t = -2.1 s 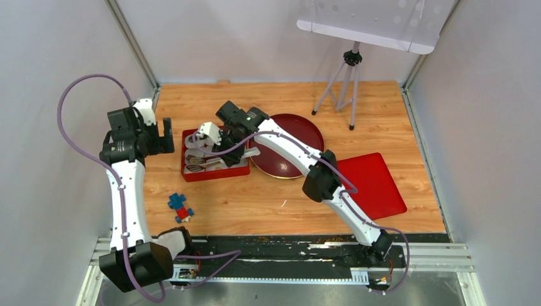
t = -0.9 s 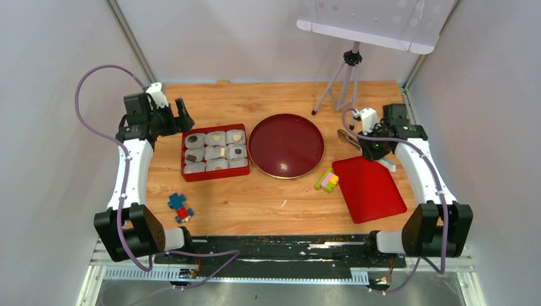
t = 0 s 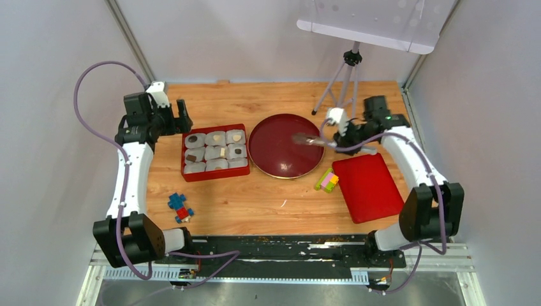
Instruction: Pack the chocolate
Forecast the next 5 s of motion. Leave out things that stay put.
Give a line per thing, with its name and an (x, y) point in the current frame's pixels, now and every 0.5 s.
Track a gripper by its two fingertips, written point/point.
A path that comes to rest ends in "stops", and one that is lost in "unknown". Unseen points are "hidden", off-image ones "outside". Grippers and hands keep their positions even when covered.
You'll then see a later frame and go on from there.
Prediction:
metal tongs: (335, 145) (293, 186) (288, 196) (288, 198) stops
red rectangular lid: (369, 188) (369, 188) (369, 188) (369, 188) (369, 188) (365, 184) (372, 166) (328, 154) (288, 145) stops
green, pink and yellow brick toy: (327, 180) (327, 180) (327, 180) (327, 180) (327, 180) (324, 182) (315, 186) stops
robot's left gripper: (169, 124)/(192, 122) (168, 125)/(192, 124) (168, 127)/(192, 125) (168, 127)/(191, 125) (167, 127)/(191, 126) (166, 127)/(190, 126) (173, 123)/(196, 124) (230, 110)/(242, 136) (267, 123)/(257, 147) (265, 131)/(260, 146) (261, 135)/(255, 149)
robot's right gripper: (335, 151)/(337, 145) (296, 193)/(296, 187) (292, 203)/(294, 192) (314, 176)/(319, 166) (342, 196)/(345, 191) (342, 196)/(343, 195) (359, 172)/(360, 172) (330, 163)/(330, 163) (293, 152)/(293, 151) (289, 156)/(289, 156) (290, 156)/(290, 155)

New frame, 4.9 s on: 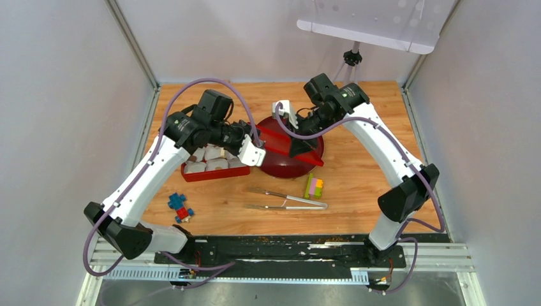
red rectangular lid: (287, 145) (285, 143) (286, 143) (273, 135) (249, 134) (230, 134) (228, 135) (226, 145) (227, 150) (230, 152) (230, 155)
robot's left gripper: (261, 136)/(256, 149) (261, 137)/(258, 145) (261, 136)/(259, 142) (247, 125)/(246, 129) (214, 117)/(215, 119) (198, 131)/(199, 131) (199, 135)/(199, 135) (193, 147)/(194, 145) (192, 158)/(192, 155) (188, 162)/(192, 149) (171, 160)/(186, 152)
robot's right gripper: (290, 156)/(290, 155) (290, 155)/(290, 154) (291, 154)/(291, 153) (296, 140)/(298, 129) (308, 124)/(312, 115) (293, 128)/(297, 121) (270, 132)/(275, 126) (262, 134)/(268, 129) (251, 132)/(258, 125) (250, 136)/(258, 128) (248, 141)/(256, 135)

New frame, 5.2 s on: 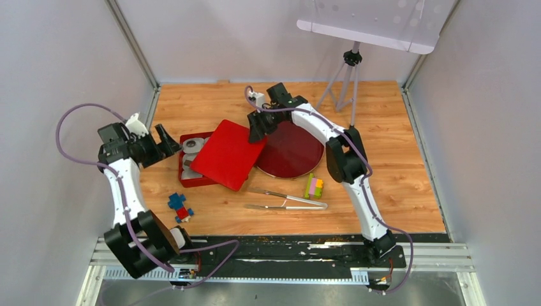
red rectangular lid: (229, 156) (227, 157) (227, 158) (227, 158) (227, 157) (227, 157) (227, 157) (223, 158) (219, 159) stops
robot's left gripper: (164, 157)/(182, 148) (176, 176)/(190, 166) (193, 178)/(207, 170) (191, 168)/(204, 160) (190, 159)/(203, 151) (185, 150)/(199, 144) (178, 152)/(194, 145) (181, 155)/(197, 149) (179, 144)/(194, 139) (163, 137)/(184, 131) (161, 158)/(180, 147)
robot's right gripper: (250, 142)/(258, 136) (250, 145)/(258, 140) (251, 148)/(260, 144) (250, 147)/(259, 144) (245, 150)/(253, 148) (237, 146)/(245, 142) (258, 147)/(269, 142) (249, 154)/(256, 151) (239, 158)/(246, 155) (249, 149)/(258, 144) (252, 163)/(261, 159)

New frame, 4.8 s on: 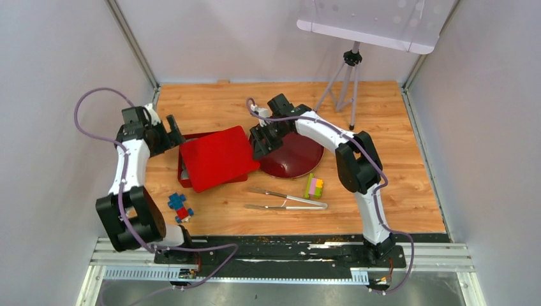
robot's left gripper: (164, 150)/(184, 140) (175, 159)/(191, 150) (175, 163)/(192, 155) (175, 163)/(192, 155) (187, 170)/(205, 165) (182, 169)/(201, 164) (178, 170)/(198, 165) (162, 144)/(184, 140) (178, 141)/(195, 137) (184, 153)/(196, 148) (178, 152)/(191, 147)
robot's right gripper: (254, 159)/(263, 155) (247, 167)/(256, 163) (234, 169)/(242, 163) (243, 160)/(254, 153) (250, 163)/(261, 157) (242, 170)/(253, 163) (244, 170)/(255, 162) (250, 149)/(261, 143) (242, 148)/(252, 144) (242, 158)/(250, 154) (241, 165)/(248, 162)

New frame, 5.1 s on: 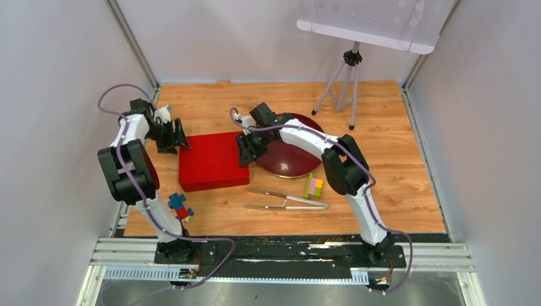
robot's left gripper: (178, 152)/(191, 147) (180, 161)/(192, 155) (173, 166)/(183, 159) (181, 168)/(191, 162) (190, 165)/(202, 162) (184, 170)/(193, 163) (172, 143)/(179, 141) (188, 140)/(188, 140) (186, 133)/(186, 133) (186, 170)/(186, 170) (183, 175)/(183, 175)
robot's right gripper: (241, 166)/(248, 162) (241, 170)/(248, 165) (238, 172)/(246, 167) (235, 176)/(244, 167) (247, 182)/(256, 173) (244, 181)/(252, 172) (241, 180)/(249, 170) (241, 179)/(248, 170) (246, 164)/(255, 153) (236, 143)/(241, 136) (236, 147)/(240, 140)

